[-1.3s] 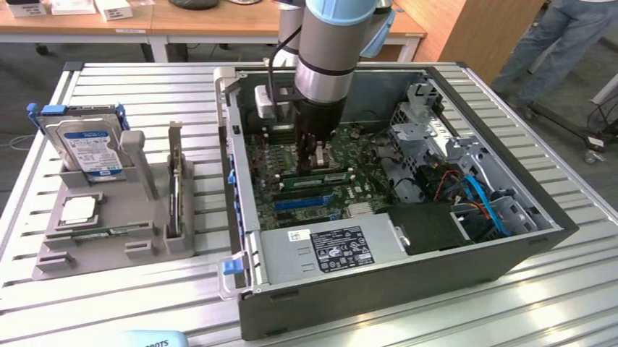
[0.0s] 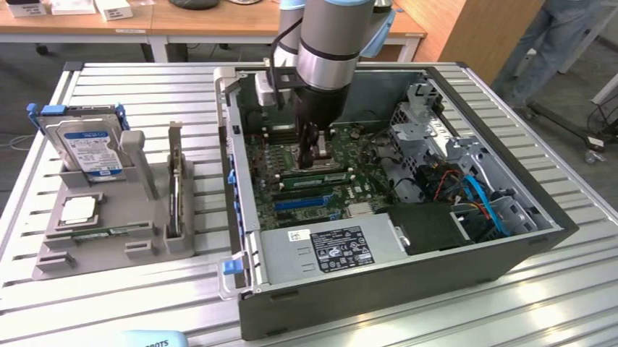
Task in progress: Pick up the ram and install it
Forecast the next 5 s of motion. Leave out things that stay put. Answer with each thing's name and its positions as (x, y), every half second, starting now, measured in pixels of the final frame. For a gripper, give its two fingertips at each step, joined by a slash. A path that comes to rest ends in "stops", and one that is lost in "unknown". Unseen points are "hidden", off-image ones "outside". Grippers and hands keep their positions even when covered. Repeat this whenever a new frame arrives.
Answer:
black robot gripper: (305, 168)/(305, 165) (305, 166)/(305, 163) (305, 165)/(305, 162) (305, 164)/(305, 161) (308, 163)/(308, 160) (314, 162)/(314, 160) (320, 162)/(320, 159) (322, 162)/(322, 159) (324, 161)/(324, 159) stops

